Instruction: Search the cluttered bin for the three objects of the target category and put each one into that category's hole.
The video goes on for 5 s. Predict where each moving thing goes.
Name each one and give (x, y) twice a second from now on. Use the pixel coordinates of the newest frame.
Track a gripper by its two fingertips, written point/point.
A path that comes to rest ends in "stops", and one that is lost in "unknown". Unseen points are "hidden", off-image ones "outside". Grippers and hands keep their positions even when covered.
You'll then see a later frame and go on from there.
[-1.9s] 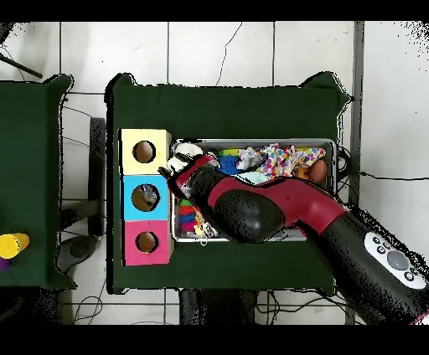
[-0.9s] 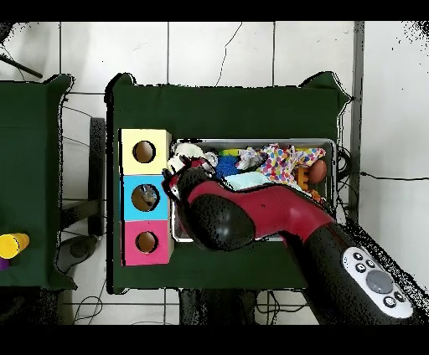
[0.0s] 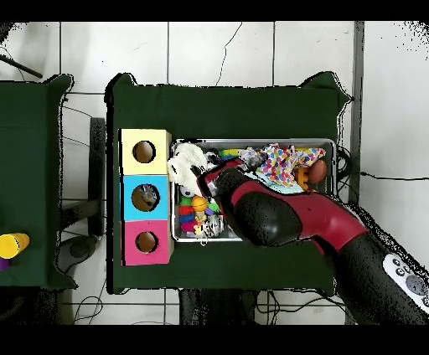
gripper: (201, 164)/(214, 156) (191, 170)/(204, 162) (191, 173)/(203, 165) (195, 171)/(207, 163) (198, 171)/(209, 163) (209, 168)/(220, 161) (217, 169)/(228, 162) (217, 166)/(228, 159) (223, 166)/(233, 159) (229, 166)/(239, 159) (230, 169)/(239, 162)

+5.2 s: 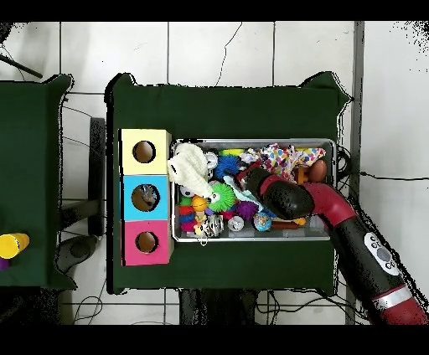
polka-dot cloth: (290, 163) (292, 163) (294, 162) (296, 162) (298, 161) stops
blue spiky ball: (228, 166) (232, 164) (234, 164) (237, 163) (240, 162) stops
crushed clear plastic bottle: (251, 159) (257, 157) (261, 156) (263, 156) (267, 155) stops
gripper: (229, 168)/(239, 161) (235, 163)/(245, 156) (241, 163)/(250, 155) (244, 161)/(253, 153) (249, 159)/(257, 151) stops

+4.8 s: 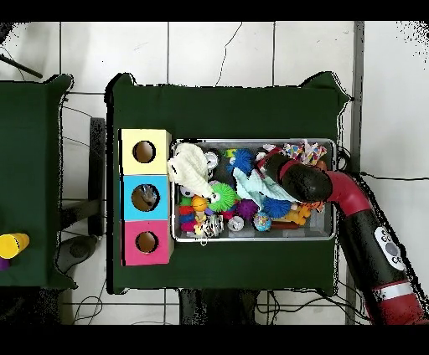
crushed clear plastic bottle: (269, 155) (269, 155) (269, 155) (269, 155) (269, 155) (269, 155) (269, 155) (271, 156) (274, 159) stops
gripper: (251, 157)/(260, 149) (251, 157)/(260, 149) (251, 157)/(260, 149) (251, 157)/(259, 149) (250, 157)/(259, 149) (250, 157)/(259, 149) (251, 157)/(260, 149) (255, 159)/(264, 151) (259, 163)/(268, 154) (262, 164)/(271, 155) (262, 164)/(271, 155)

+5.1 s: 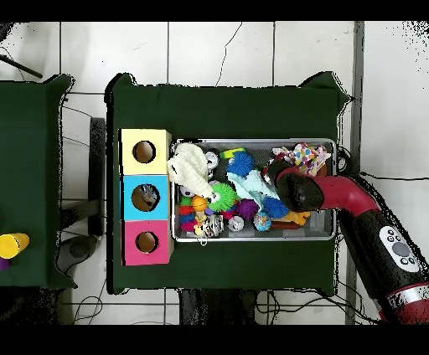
polka-dot cloth: (302, 161) (305, 161) (308, 163) stops
gripper: (263, 163)/(271, 154) (267, 167)/(275, 158) (272, 171)/(280, 161) stops

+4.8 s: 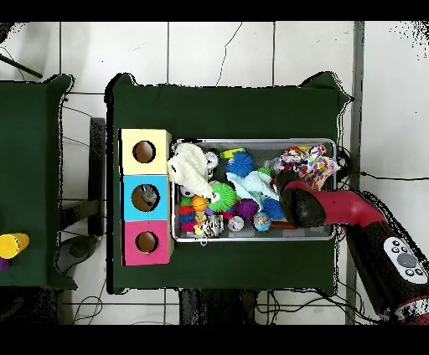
gripper: (275, 170)/(284, 161) (276, 170)/(284, 161) (276, 170)/(284, 161) (276, 169)/(284, 161) (276, 169)/(285, 161) (280, 165)/(281, 164) (281, 165)/(282, 164) (281, 165)/(281, 165) (277, 170)/(277, 170) (275, 174)/(275, 174) (274, 177)/(274, 177)

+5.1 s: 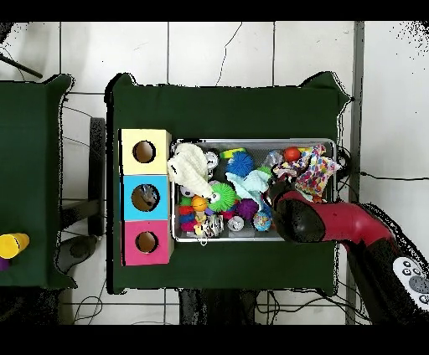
gripper: (274, 177)/(274, 177) (269, 183)/(269, 183) (269, 190)/(269, 190) (275, 193)/(275, 193) (275, 195)/(278, 191) (274, 197)/(284, 188) (271, 195)/(281, 186) (269, 191)/(278, 182) (267, 189)/(277, 180) (279, 190)/(290, 181) (284, 186)/(295, 177)

